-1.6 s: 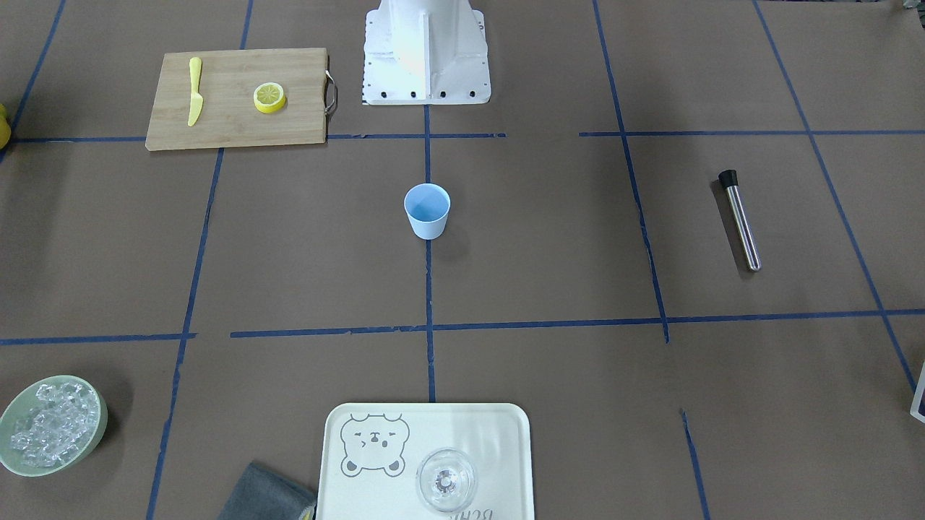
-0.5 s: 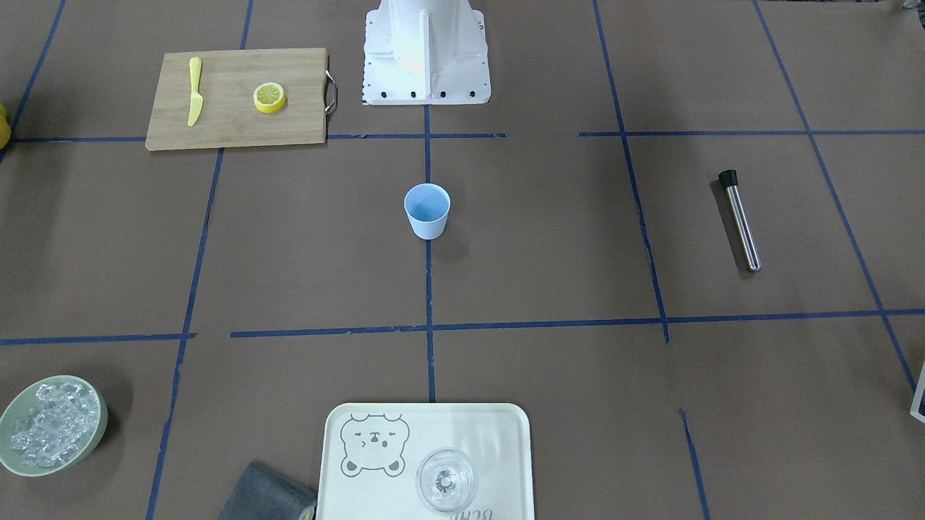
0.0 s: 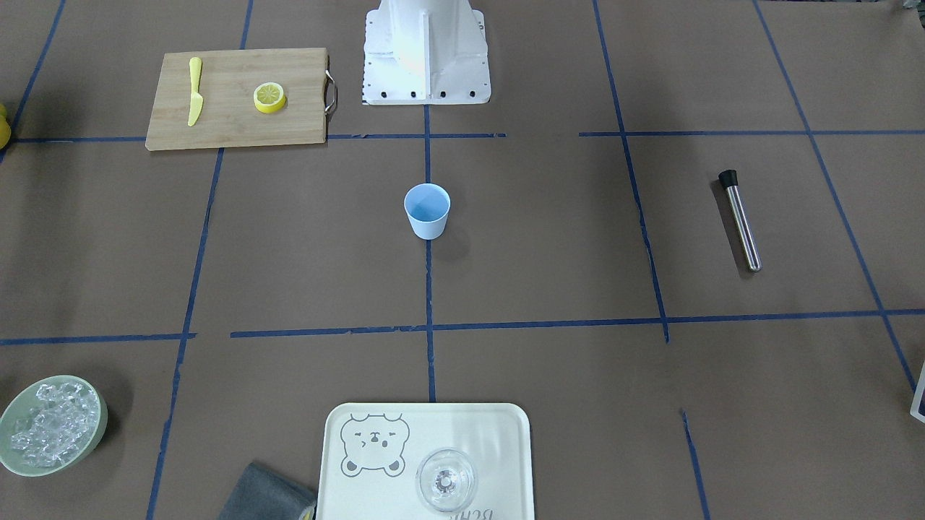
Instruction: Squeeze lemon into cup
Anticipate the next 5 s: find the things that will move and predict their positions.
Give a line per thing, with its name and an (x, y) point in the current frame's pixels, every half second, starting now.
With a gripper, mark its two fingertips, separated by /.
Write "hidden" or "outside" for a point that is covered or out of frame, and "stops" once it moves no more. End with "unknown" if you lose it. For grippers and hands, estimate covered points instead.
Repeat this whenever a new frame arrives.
robot's right gripper: outside (104, 159)/(58, 176) (222, 132)/(176, 145) (280, 106)/(235, 112) (300, 96)/(255, 97) (287, 96)/(242, 94) (290, 93)/(246, 91) (288, 95)/(247, 93) (285, 97)/(250, 95) stops

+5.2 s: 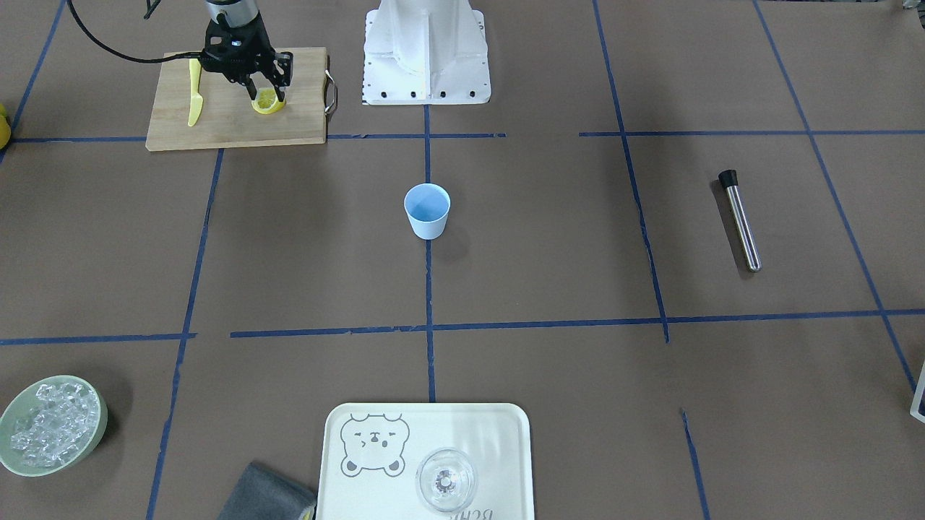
lemon slice: (266, 97) (267, 94) (294, 107) (324, 121) (357, 139) (406, 177) (420, 195) (426, 207) (428, 213) stops
robot's left gripper: outside outside outside outside outside outside outside outside outside outside/(893, 155) (863, 203)/(814, 188)
robot's right gripper: (280, 99)/(255, 98) (281, 95)/(256, 94) (287, 96)/(260, 95) (320, 104)/(294, 105) (375, 137)/(349, 138) (427, 179)/(398, 177) (442, 195)/(413, 191) (444, 199)/(414, 195) (447, 198)/(407, 193) (380, 190)/(335, 185) (236, 174)/(183, 171)

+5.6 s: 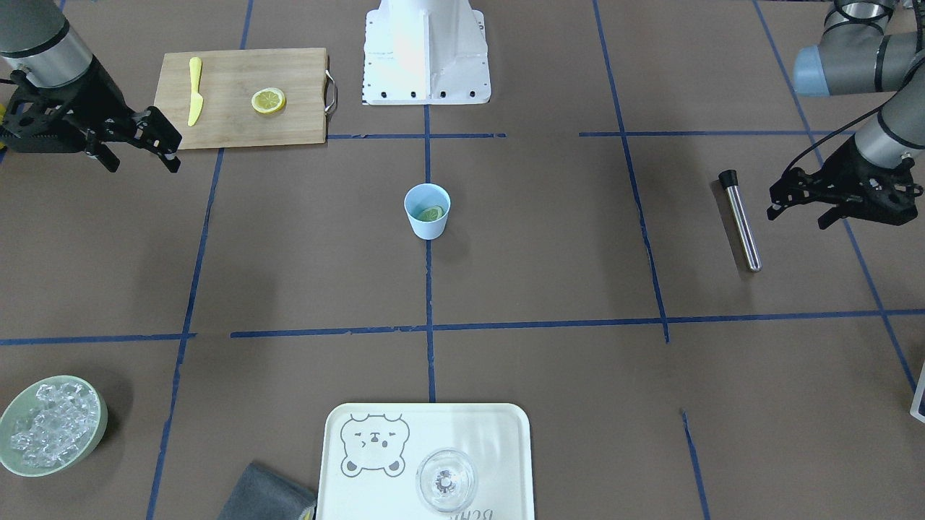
steel muddler with black tip: (740, 220) (740, 220) (740, 220) (740, 220) (740, 220) (726, 210) (710, 200) (565, 169) (427, 142) (430, 169) (430, 183)
robot's left gripper: (797, 241)/(752, 236) (772, 248)/(734, 246) (768, 248)/(735, 246) (764, 248)/(735, 246) (755, 246)/(730, 244) (740, 243)/(726, 241) (687, 214)/(672, 209) (542, 181)/(527, 171) (433, 157)/(417, 145) (436, 185)/(418, 175) (426, 176)/(409, 167)
robot's right gripper: (160, 169)/(102, 169) (158, 170)/(100, 170) (158, 169)/(101, 169) (159, 169)/(102, 169) (159, 169)/(102, 169) (159, 169)/(102, 169) (157, 168)/(100, 168) (151, 170)/(93, 170) (143, 174)/(85, 173) stops

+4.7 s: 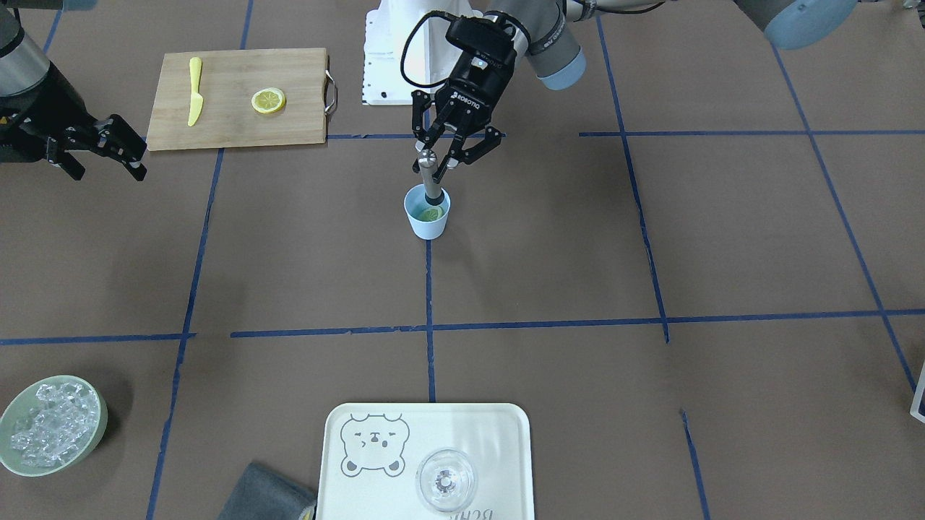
steel muddler with black tip: (431, 178) (429, 185) (427, 192) (426, 198) (425, 197) (421, 169) (416, 138) (493, 166) (571, 195) (638, 216) (672, 213)
robot's left gripper: (434, 181)/(417, 172) (422, 176)/(405, 168) (420, 189)/(404, 182) (430, 201)/(413, 194) (427, 199)/(411, 192) (417, 175)/(400, 168) (422, 127)/(402, 118) (475, 194)/(456, 186) (584, 238)/(566, 232) (651, 235)/(633, 235) (703, 229)/(686, 229)

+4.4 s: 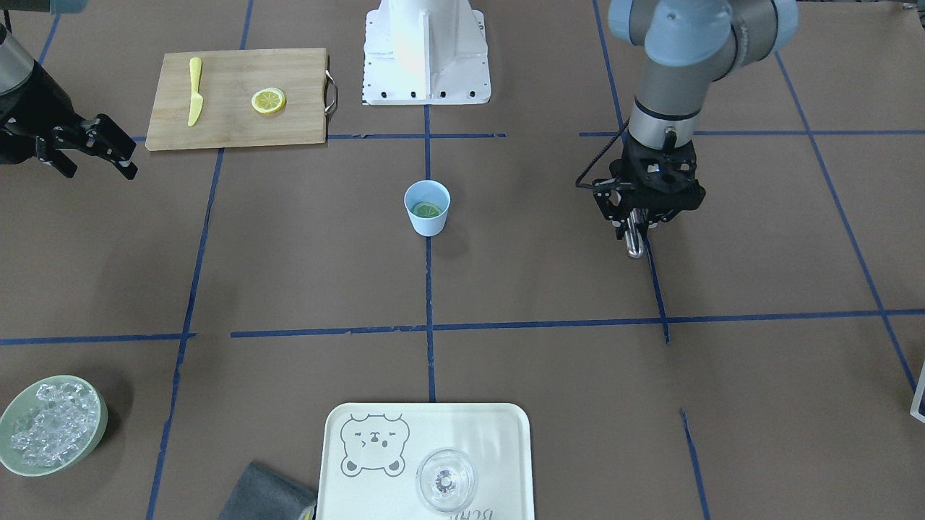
steel muddler with black tip: (630, 217) (664, 214) (697, 211) (718, 214) (729, 221) stops
robot's left gripper: (637, 235)/(619, 234) (696, 232)/(680, 232) (715, 233)/(700, 232) (740, 248)/(726, 248) (745, 250)/(730, 251) (744, 250)/(729, 251) (744, 250)/(729, 250) (761, 249)/(724, 250) (831, 245)/(777, 248) outside/(871, 207) outside/(923, 192)
robot's right gripper: (132, 175)/(75, 173) (132, 174)/(75, 172) (133, 171)/(75, 169) (133, 168)/(76, 167) (134, 167)/(77, 167) (134, 167)/(77, 166) (134, 167)/(77, 166) (132, 168)/(75, 166) (86, 171)/(28, 172) outside outside

